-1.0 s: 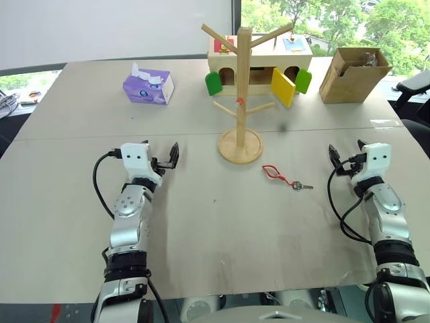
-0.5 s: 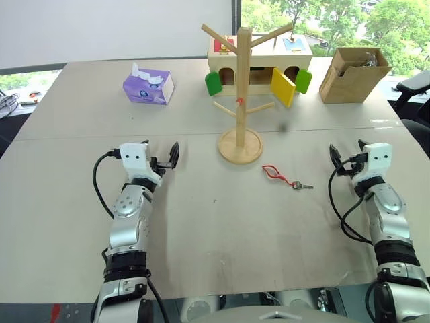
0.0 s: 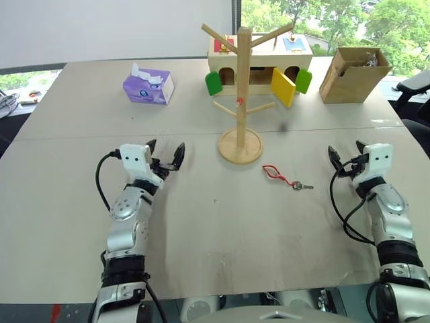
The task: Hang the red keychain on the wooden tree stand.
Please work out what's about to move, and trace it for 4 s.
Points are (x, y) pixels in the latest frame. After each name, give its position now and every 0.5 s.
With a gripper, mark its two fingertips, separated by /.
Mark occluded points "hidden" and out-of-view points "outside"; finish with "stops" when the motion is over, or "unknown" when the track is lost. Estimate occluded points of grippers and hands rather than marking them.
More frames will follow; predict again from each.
red keychain with key: (287, 178) (287, 178) (290, 178) (290, 178) (286, 148) (281, 110) (269, 95) (258, 110) (254, 114)
left gripper: (156, 139)/(183, 142) (222, 185)/(238, 220) (222, 179)/(241, 212) (221, 179)/(240, 211) (217, 154)/(238, 185) (213, 123)/(236, 153) (208, 109)/(232, 138) (206, 110)/(230, 137) (204, 111)/(229, 138)
right gripper: (329, 145)/(357, 141) (296, 177)/(310, 155) (278, 178)/(294, 159) (277, 182)/(292, 165) (279, 147)/(286, 139) (280, 106)/(285, 100) (271, 96)/(274, 90) (258, 112)/(261, 107) (254, 116)/(257, 110)

